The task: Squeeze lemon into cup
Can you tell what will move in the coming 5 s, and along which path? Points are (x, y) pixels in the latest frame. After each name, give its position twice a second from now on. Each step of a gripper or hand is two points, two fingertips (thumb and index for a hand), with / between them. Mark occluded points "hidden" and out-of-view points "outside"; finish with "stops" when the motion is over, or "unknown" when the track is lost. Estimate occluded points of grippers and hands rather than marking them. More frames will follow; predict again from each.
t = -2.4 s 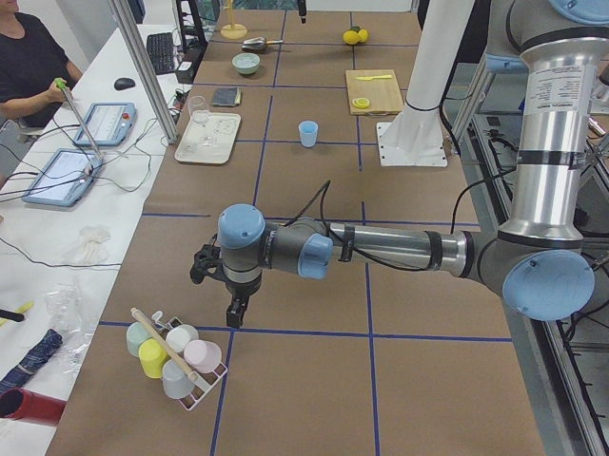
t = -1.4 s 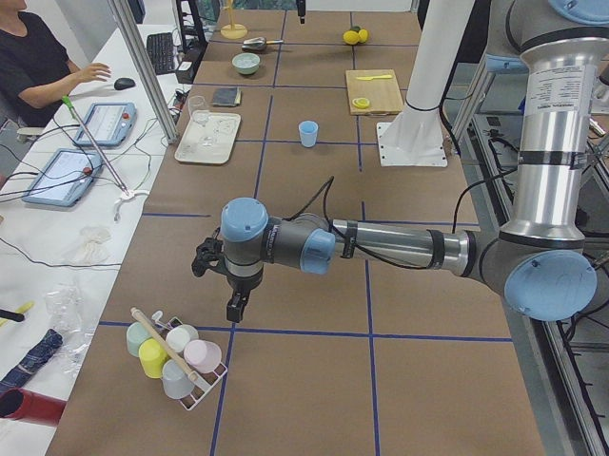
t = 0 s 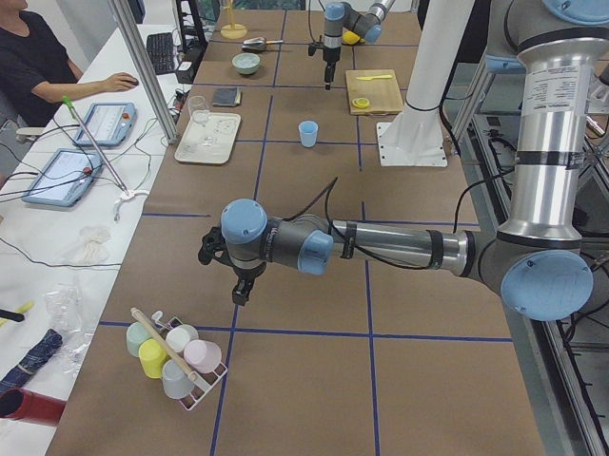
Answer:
yellow lemon slice: (362, 102) (362, 102) (362, 102) (362, 102) (362, 102) (362, 102) (361, 102) (361, 102) (357, 101) (352, 99) (346, 98)
hand on the right: outside outside outside (144, 44)/(154, 38) (149, 44)/(161, 40) (155, 45)/(167, 41) stops
robot's right gripper: (329, 91)/(332, 83) (354, 102)/(357, 92) (361, 103)/(364, 93) (361, 107)/(365, 96) (362, 108)/(365, 97) (362, 108)/(364, 100) (362, 106)/(364, 99) (361, 104)/(363, 98) (358, 102)/(361, 96) (351, 100)/(354, 94) (344, 100)/(347, 95)

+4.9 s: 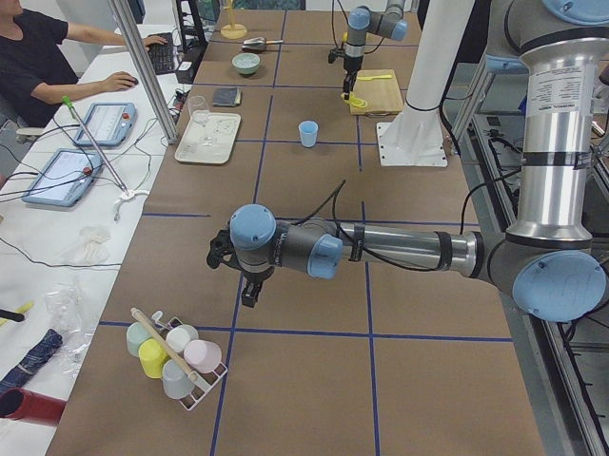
yellow lemon slice: (348, 98) (339, 99) (326, 104) (314, 110) (305, 114) hidden hidden hidden hidden hidden hidden
robot's left gripper: (254, 299)/(266, 268) (254, 299)/(266, 268) (258, 300)/(270, 268) (258, 298)/(270, 267) (258, 297)/(270, 266) (257, 295)/(270, 264) (257, 295)/(269, 264) (255, 287)/(264, 256) (247, 252)/(255, 226) (250, 224)/(257, 201) (263, 227)/(267, 209)
robot's right gripper: (346, 100)/(349, 94) (337, 102)/(340, 96) (323, 106)/(328, 100) (308, 111)/(314, 106) (300, 122)/(306, 116) (302, 127)/(309, 120) (305, 128)/(312, 120) (305, 118)/(313, 108) (302, 92)/(307, 82) (299, 78)/(302, 68) (300, 74)/(302, 64)

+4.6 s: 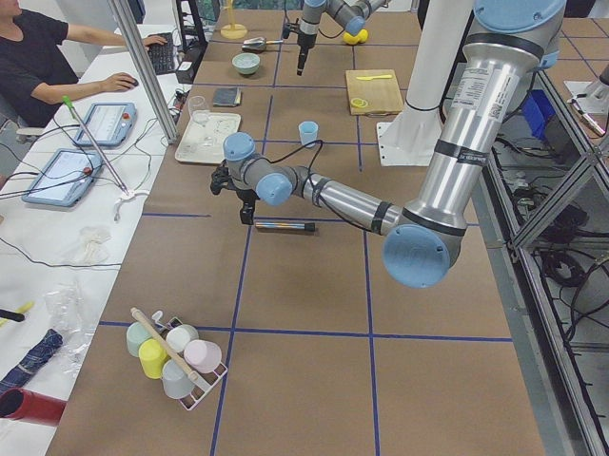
metal muddler with black tip: (285, 226) (285, 226) (285, 226) (285, 226) (285, 226) (285, 226) (279, 198) (278, 168) (279, 137) (280, 108) (287, 109)
hand on the right: (155, 45)/(167, 41) (153, 51)/(164, 47) (151, 58)/(161, 54) (149, 61)/(160, 57) (149, 61)/(160, 57) (149, 61)/(160, 57) (149, 61)/(160, 57) (149, 61)/(160, 57) (149, 61)/(160, 57) (150, 60)/(160, 56) (151, 55)/(163, 50)
robot's left gripper: (251, 224)/(258, 201) (264, 229)/(268, 211) (266, 232)/(270, 215) (268, 233)/(272, 217) (269, 235)/(272, 221) (270, 230)/(272, 224) (267, 204)/(268, 198) (262, 165)/(263, 158) (267, 128)/(270, 122) (267, 103)/(270, 97) (271, 100)/(275, 95)

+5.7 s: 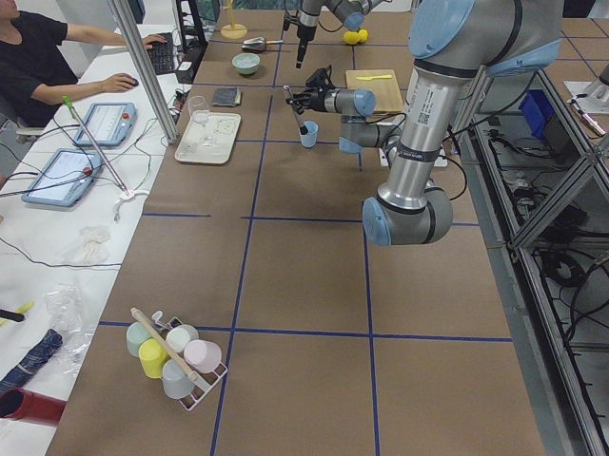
metal muddler with black tip: (296, 110) (298, 107) (299, 108) (300, 111) (300, 112) (300, 114) (292, 117) (280, 120) (268, 124) (263, 168) (276, 197)
hand on the right: (153, 47)/(167, 40) (152, 49)/(164, 45) (150, 54)/(161, 51) (149, 61)/(160, 56) stops
robot's left gripper: (286, 101)/(291, 97) (288, 95)/(292, 90) (291, 100)/(295, 96) (291, 102)/(295, 98) (290, 105)/(294, 101) (290, 107)/(294, 103) (291, 90)/(296, 86) (281, 79)/(286, 75) (260, 110)/(265, 106) (249, 156)/(254, 153) (257, 209)/(261, 204)

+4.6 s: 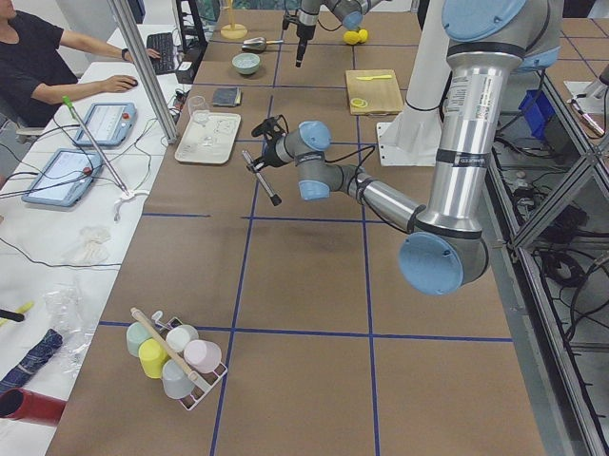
metal muddler with black tip: (262, 178) (279, 202) (297, 226) (295, 231) (293, 234) (293, 237) (295, 237) (296, 238) (297, 238) (297, 238) hidden
hand on the right: (149, 61)/(160, 57) (149, 61)/(160, 57) (149, 61)/(160, 56) (149, 61)/(160, 56) (149, 61)/(160, 56) (149, 61)/(160, 56) (149, 60)/(160, 55) (149, 60)/(160, 54) (151, 54)/(162, 48) (154, 47)/(166, 39) (154, 48)/(166, 40)
robot's left gripper: (248, 168)/(254, 164) (262, 214)/(267, 209) (284, 232)/(285, 225) (281, 238)/(281, 231) (278, 237)/(278, 230) (279, 241)/(280, 234) (281, 242)/(282, 236) (279, 245)/(283, 226) (260, 234)/(267, 212) (240, 259)/(250, 232) (249, 298)/(259, 267)
robot's right gripper: (298, 68)/(300, 59) (298, 68)/(300, 59) (297, 68)/(300, 59) (297, 68)/(299, 58) (297, 68)/(299, 58) (297, 68)/(299, 58) (297, 68)/(299, 58) (297, 68)/(299, 59) (292, 58)/(294, 48) (285, 33)/(285, 24) (287, 19)/(286, 12)

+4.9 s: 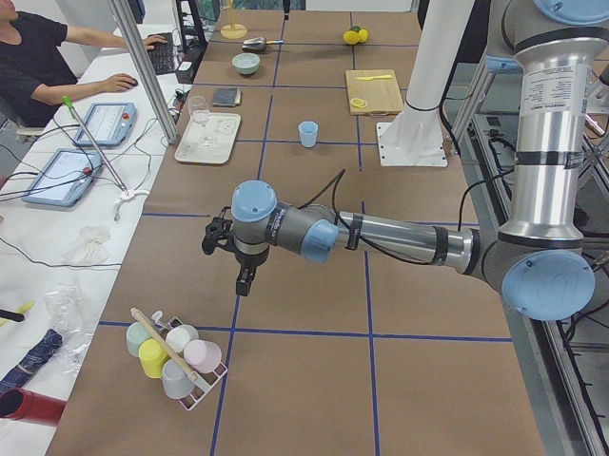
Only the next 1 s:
robot's left gripper: (245, 291)/(256, 261) (260, 310)/(270, 279) (261, 312)/(270, 281)

